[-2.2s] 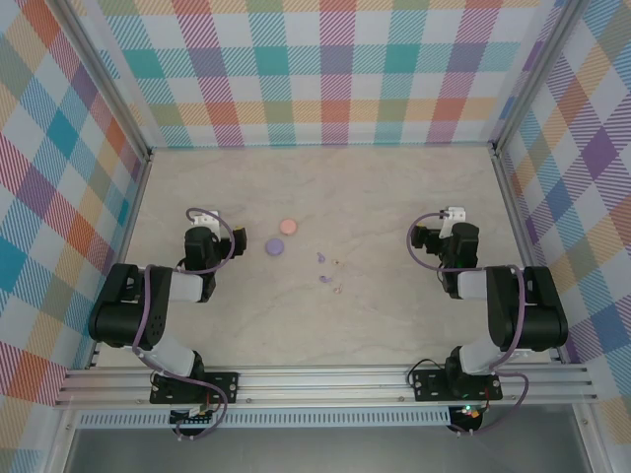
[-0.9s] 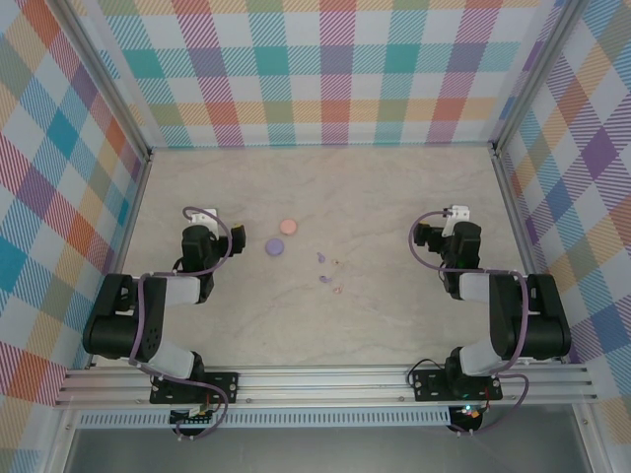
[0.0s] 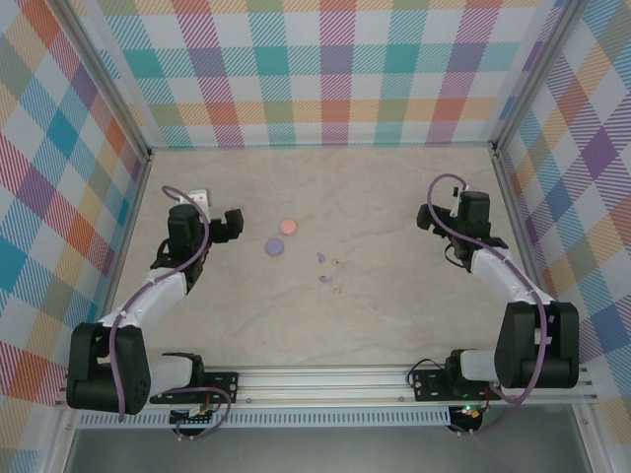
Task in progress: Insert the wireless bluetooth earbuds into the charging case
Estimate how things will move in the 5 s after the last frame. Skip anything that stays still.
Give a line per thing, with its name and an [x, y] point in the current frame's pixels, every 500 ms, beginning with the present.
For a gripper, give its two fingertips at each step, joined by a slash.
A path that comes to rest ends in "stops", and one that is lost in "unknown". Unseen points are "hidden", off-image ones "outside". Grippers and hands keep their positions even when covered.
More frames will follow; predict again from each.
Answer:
robot's left gripper: [200, 216]/[234, 212] [235, 224]/[261, 220] [263, 223]/[279, 219] [279, 229]/[291, 225] [289, 231]/[301, 228] stops
robot's right gripper: [425, 212]/[458, 221] [385, 238]/[413, 247] [359, 236]/[380, 243] [354, 236]/[372, 243] [347, 235]/[365, 242] [329, 227]/[338, 231] [308, 221]/[314, 224] [303, 226]/[308, 229] stops

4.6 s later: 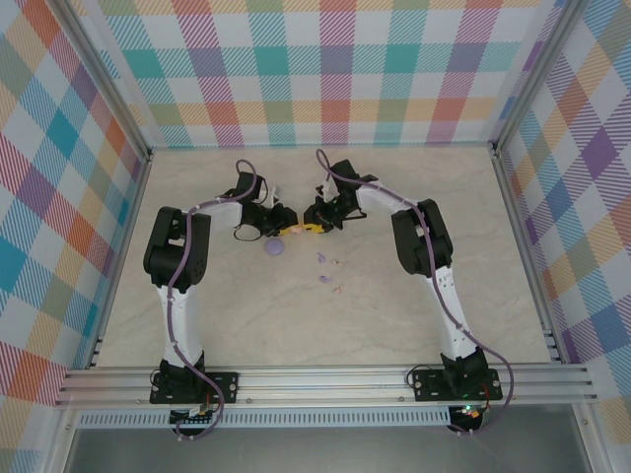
pink charging case: [297, 226] [294, 227] [293, 227] [293, 227] [293, 225] [300, 215] [310, 199] [327, 200] [335, 203] stops
robot's left gripper: [295, 228]/[299, 225] [292, 230]/[299, 226] [291, 230]/[299, 226] [291, 229]/[298, 224] [293, 227]/[298, 224] [293, 226]/[297, 223] [303, 198]/[306, 196] [326, 198]/[328, 199] [334, 203]/[336, 204] stops
robot's right gripper: [302, 227]/[307, 230] [301, 227]/[307, 230] [301, 226]/[307, 230] [301, 226]/[307, 230] [301, 227]/[307, 230] [310, 229]/[317, 233] [346, 195]/[355, 200] [347, 201]/[351, 197] [346, 204]/[347, 200] [339, 208]/[339, 206] [339, 206]/[339, 205]

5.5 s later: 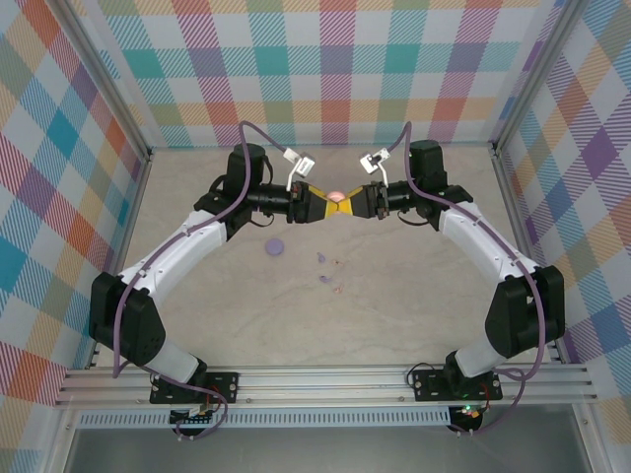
robot's right gripper: [339, 207]/[339, 205] [338, 207]/[338, 205] [338, 210]/[337, 208] [338, 211]/[338, 209] [338, 208]/[339, 204] [339, 205]/[341, 201] [343, 200]/[346, 195] [348, 206]/[352, 199] [347, 207]/[349, 201] stops

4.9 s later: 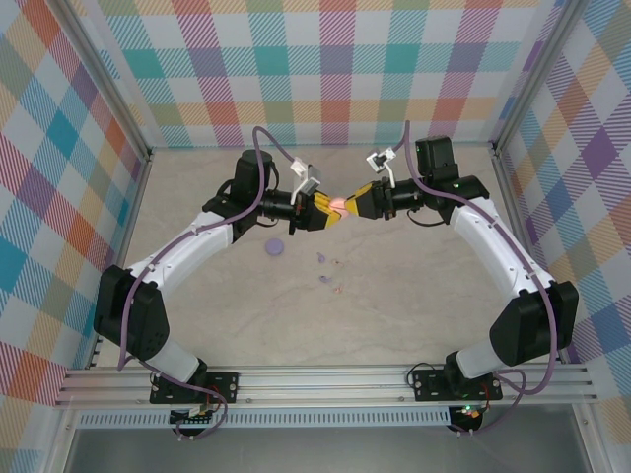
pink charging case: [337, 208] [338, 210] [339, 214] [335, 212] [328, 216] [324, 218] [321, 218] stops
pink earbud: [335, 262] [335, 262] [335, 262] [335, 262] [335, 262] [335, 262] [335, 262] hidden hidden hidden [348, 254]
robot's left gripper: [339, 213]/[340, 218] [340, 218]/[340, 223] [339, 218]/[339, 224] [334, 217]/[335, 223] [327, 222]/[328, 227] [323, 223]/[324, 228] [320, 224]/[321, 230] stops
robot's right gripper: [345, 207]/[347, 203] [344, 200]/[349, 196] [366, 186]/[380, 182] [371, 225]/[387, 226] [346, 257]/[360, 258] [337, 251]/[348, 248] [332, 260]/[342, 256] [334, 265]/[342, 261] [339, 258]/[344, 256] [343, 257]/[354, 254] [342, 251]/[354, 248]

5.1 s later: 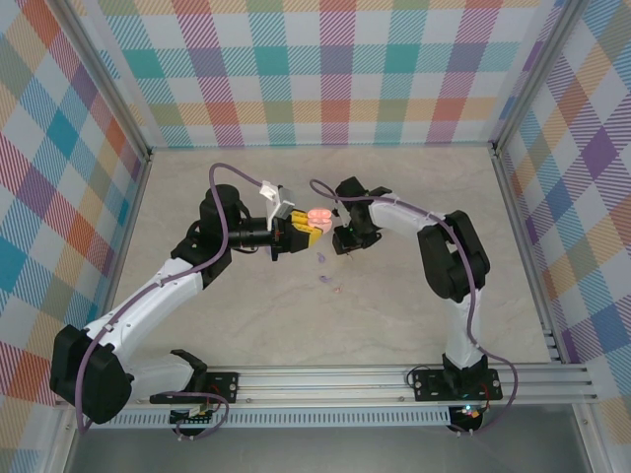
pink earbud: [348, 254] [349, 254] [350, 254] [351, 254] [354, 254] [358, 253] [362, 245] [366, 233] [368, 220] [355, 218] [343, 219]
robot's right gripper: [341, 250]/[353, 247] [340, 253]/[352, 249] [340, 255]/[350, 250] [341, 255]/[350, 250] [343, 254]/[349, 251] [347, 251]/[354, 249] [366, 248]/[373, 249] [366, 232]/[372, 234] [364, 212]/[369, 214] [351, 209]/[356, 210] [339, 209]/[343, 209]

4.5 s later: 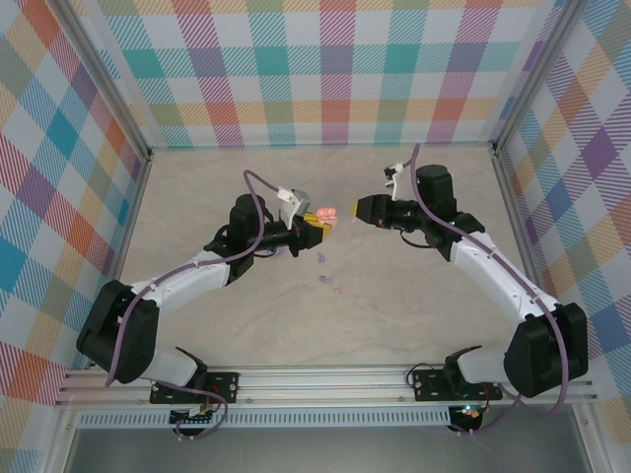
pink earbud: [355, 218] [343, 219] [339, 220] [335, 222] [335, 223] [334, 223] [333, 223] [332, 221] [331, 220] stops
robot's right gripper: [351, 209]/[355, 210] [338, 209]/[343, 209] [333, 210]/[339, 210] [331, 210]/[337, 210] [331, 210]/[337, 210] [330, 210]/[336, 210] [329, 211]/[336, 211] [329, 212]/[335, 211] [328, 214]/[335, 214] [328, 216]/[340, 214] [355, 210]/[369, 209]

